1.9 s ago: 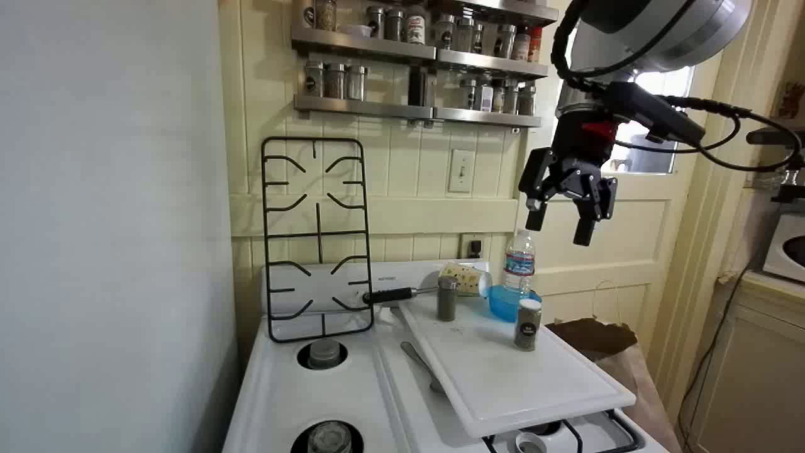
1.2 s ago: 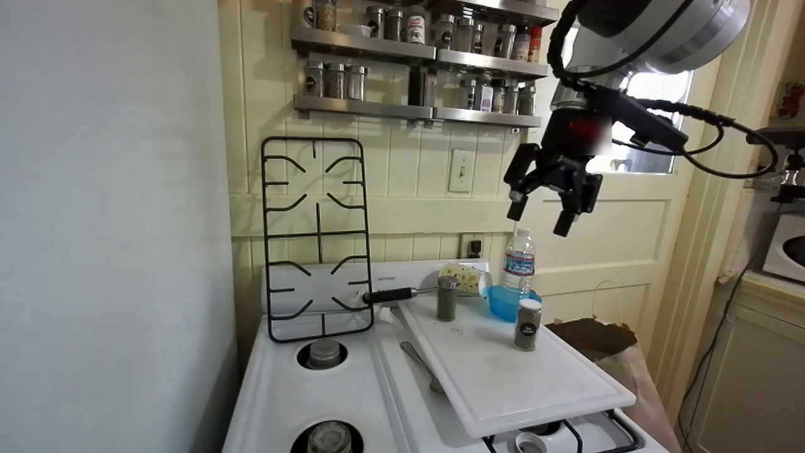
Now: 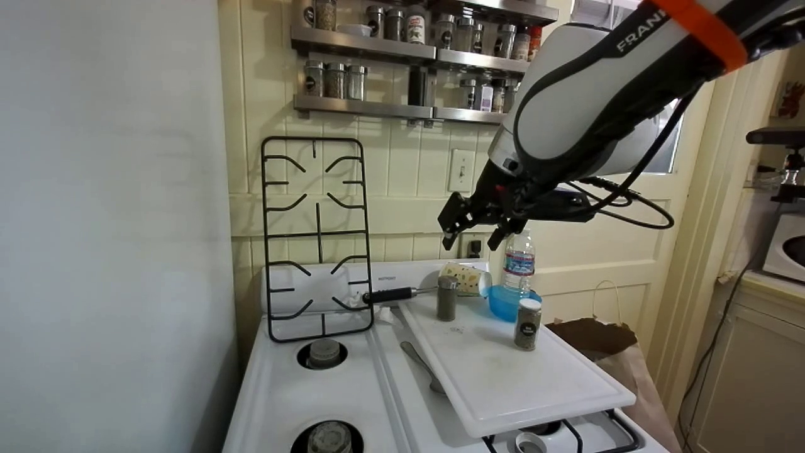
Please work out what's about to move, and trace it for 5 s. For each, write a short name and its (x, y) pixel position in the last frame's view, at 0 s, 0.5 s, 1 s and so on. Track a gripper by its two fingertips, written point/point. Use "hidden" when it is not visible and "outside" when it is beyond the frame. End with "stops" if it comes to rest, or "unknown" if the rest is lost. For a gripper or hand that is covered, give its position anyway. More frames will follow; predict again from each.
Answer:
gripper: (490, 247)/(449, 247) (484, 245)/(442, 244) (466, 276)/(417, 268) (495, 294)/(446, 287) stops

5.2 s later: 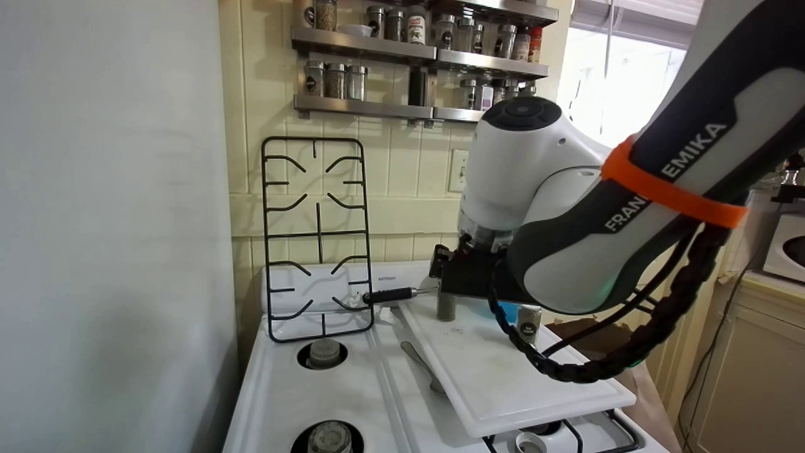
gripper: (498, 294)/(449, 288) (498, 294)/(449, 288) (498, 294)/(449, 288) (482, 291)/(434, 283) (471, 312)/(425, 298) (481, 320)/(436, 307) (467, 297)/(423, 282) (472, 291)/(427, 279) (478, 307)/(434, 295) (496, 310)/(453, 300) (477, 301)/(435, 293)

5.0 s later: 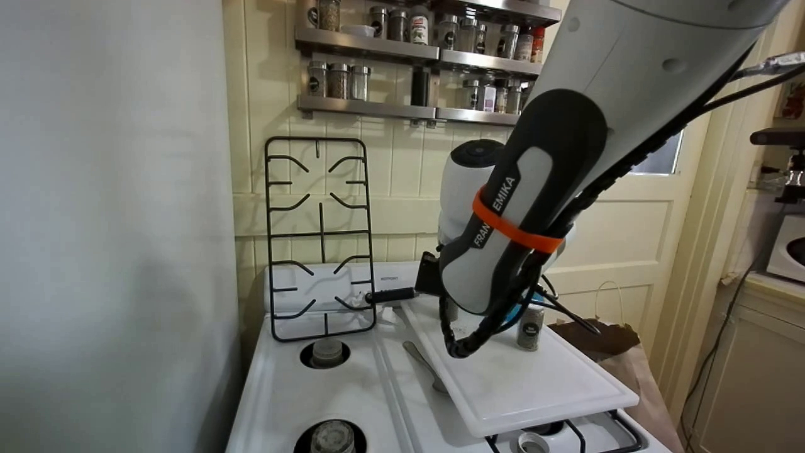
glass spice jar with silver lid: (447, 299) hidden hidden hidden hidden hidden hidden (477, 206) (467, 198) stops
gripper: (477, 301)/(435, 293) (472, 312)/(431, 304) (483, 313)/(443, 308) (472, 313)/(433, 309) (474, 312)/(438, 310) (464, 309)/(444, 307) (466, 273)/(446, 272) (481, 228)/(461, 226) (473, 209)/(453, 206) stops

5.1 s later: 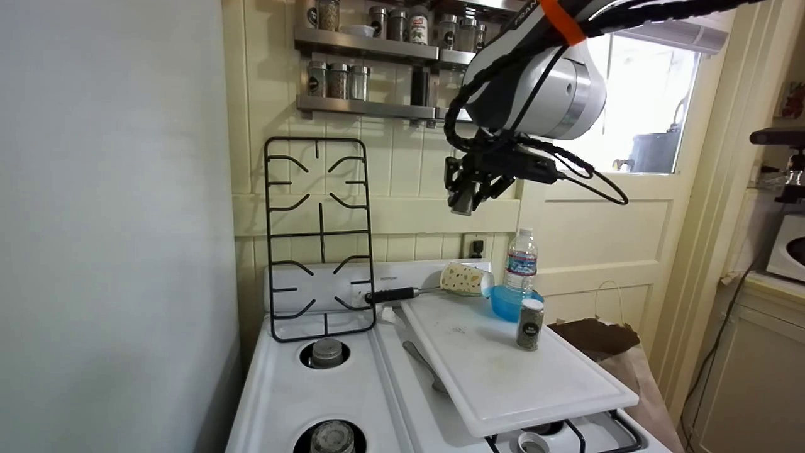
glass spice jar with silver lid: (465, 196) (481, 190) (501, 164) (492, 124) (494, 89) (506, 65) (513, 59) (510, 63) (500, 68) (490, 73) (483, 75)
gripper: (471, 209)/(451, 206) (482, 204)/(462, 201) (511, 175)/(493, 171) (494, 130)/(476, 126) (493, 86)/(475, 82) (507, 72)/(489, 75) (517, 74)/(499, 82) (506, 82)/(488, 91) (502, 83)/(486, 95) (493, 78)/(479, 93) (487, 78)/(473, 93)

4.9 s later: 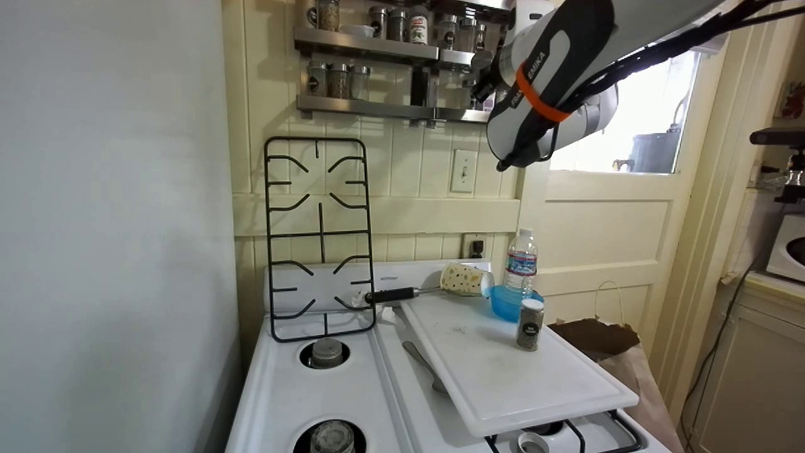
glass spice jar with silver lid: (484, 74) (473, 78) (469, 79) (461, 84) (453, 89) (450, 90) (452, 87) stops
gripper: (488, 77)/(474, 92) (476, 85)/(461, 97) (474, 85)/(459, 97) (463, 87)/(448, 98) (455, 95)/(441, 105) (459, 96)/(444, 106) stops

